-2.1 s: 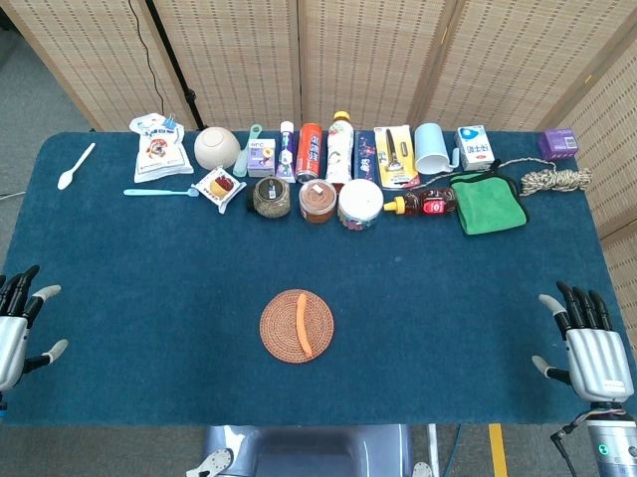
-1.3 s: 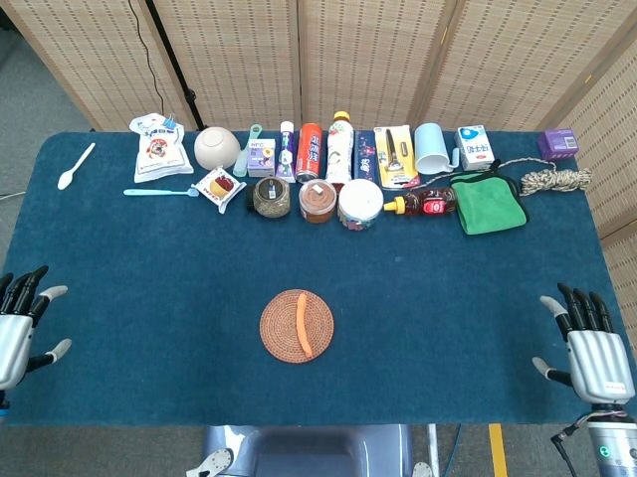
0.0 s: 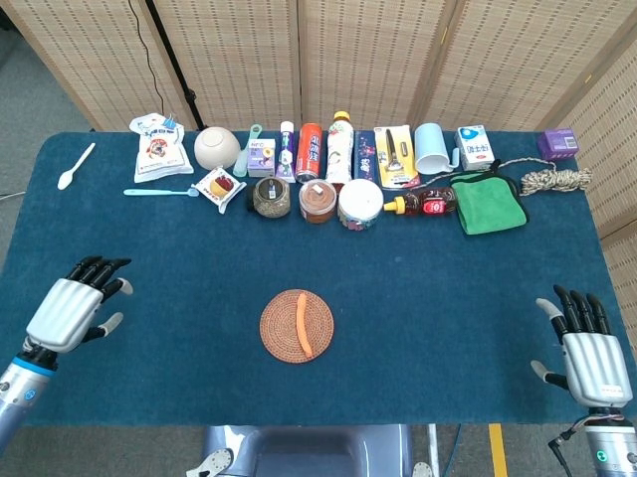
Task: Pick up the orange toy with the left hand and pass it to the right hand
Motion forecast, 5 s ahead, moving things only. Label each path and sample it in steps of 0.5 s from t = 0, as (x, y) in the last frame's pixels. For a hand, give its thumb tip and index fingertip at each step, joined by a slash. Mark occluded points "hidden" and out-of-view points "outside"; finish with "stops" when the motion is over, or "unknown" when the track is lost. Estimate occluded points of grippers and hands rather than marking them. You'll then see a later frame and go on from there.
orange stretchy toy: (303, 325) (303, 325) (303, 325) (303, 325) (303, 325) (303, 325) (303, 325) (304, 325) (308, 320) (298, 302) (275, 277)
left robot hand: (121, 315)/(130, 291) (174, 309)/(189, 292) (225, 309)/(241, 299) (273, 308)/(290, 300) (296, 305)/(309, 300) (301, 306)/(313, 301) (305, 305)/(313, 301) (310, 304)/(315, 301) (309, 299)/(314, 296) (295, 282)/(303, 280) (270, 260)/(278, 259)
right robot hand: (532, 362)/(538, 300) (530, 364)/(534, 301) (530, 364)/(534, 302) (527, 366)/(531, 304) (532, 367)/(538, 305) (538, 368)/(544, 306) (541, 370)/(549, 308) (546, 372)/(554, 310) (543, 369)/(551, 309) (525, 362)/(530, 302) (493, 354)/(495, 294)

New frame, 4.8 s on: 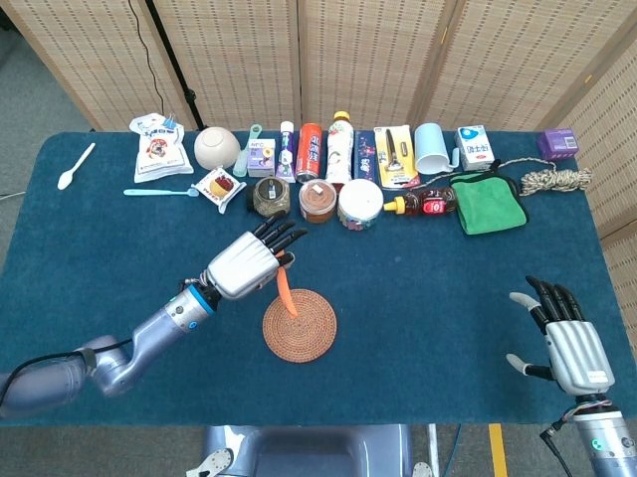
orange stretchy toy: (285, 284) (264, 271) (263, 274) (274, 285) (286, 294) (296, 302) (305, 306) (313, 311) (314, 313) (317, 315) (319, 317)
left robot hand: (280, 266)/(288, 265) (259, 253)/(268, 252) (260, 257)/(270, 255) (274, 278)/(284, 275) (288, 287)/(299, 284) (301, 294)/(312, 291) (312, 299)/(323, 296) (320, 305)/(330, 303) (322, 307)/(333, 305) (325, 309)/(336, 307) (327, 312)/(338, 310)
right robot hand: (508, 356)/(511, 295) (469, 353)/(468, 296) (417, 360)/(411, 310) (366, 364)/(357, 324) (343, 351)/(334, 321) (325, 339)/(318, 319) (319, 333)/(313, 320) (316, 336)/(313, 322) stops

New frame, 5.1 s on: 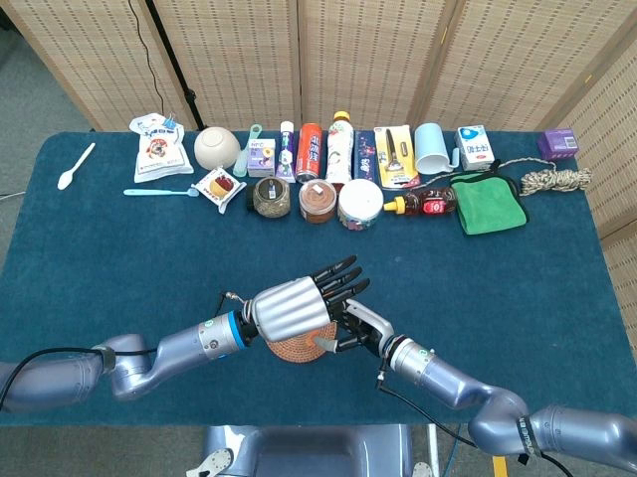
orange stretchy toy: (320, 317) (321, 318) (320, 316) (318, 315) (317, 314) (317, 315) (317, 314) (316, 313) (314, 309) (309, 298) (306, 289)
left robot hand: (327, 312)/(338, 310) (329, 313)/(340, 311) (325, 311)/(336, 309) (323, 311)/(334, 309) (318, 312)/(329, 311) (314, 313)/(324, 312) (312, 312)/(322, 312) (306, 310)/(317, 310) (299, 302)/(310, 301) (286, 282)/(297, 279) (256, 247)/(267, 244)
right robot hand: (315, 338)/(314, 327) (314, 338)/(314, 327) (315, 338)/(315, 328) (314, 337)/(315, 328) (316, 338)/(317, 328) (317, 337)/(317, 328) (320, 337)/(320, 327) (324, 335)/(324, 325) (329, 335)/(328, 325) (335, 334)/(334, 325) (341, 333)/(340, 324)

